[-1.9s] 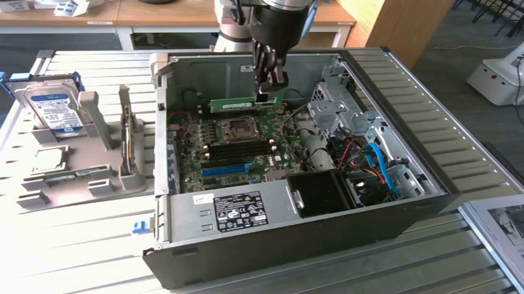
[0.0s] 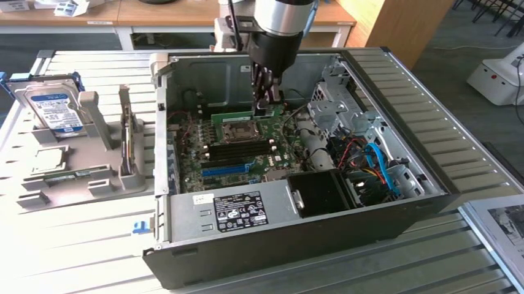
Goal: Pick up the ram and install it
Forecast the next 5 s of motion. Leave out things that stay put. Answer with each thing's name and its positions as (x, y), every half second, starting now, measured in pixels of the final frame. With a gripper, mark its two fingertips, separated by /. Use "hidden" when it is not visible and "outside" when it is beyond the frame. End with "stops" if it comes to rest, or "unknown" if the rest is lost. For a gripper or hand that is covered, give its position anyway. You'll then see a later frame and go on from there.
green RAM stick: (247, 115) (247, 118) (247, 122) (247, 125) (247, 128) (247, 132) (246, 135) stops
robot gripper: (260, 115)/(260, 112) (260, 118)/(259, 115) (260, 122)/(259, 118) (259, 125)/(258, 122) (259, 128)/(258, 125) (258, 132)/(257, 128) (257, 135)/(257, 132) stops

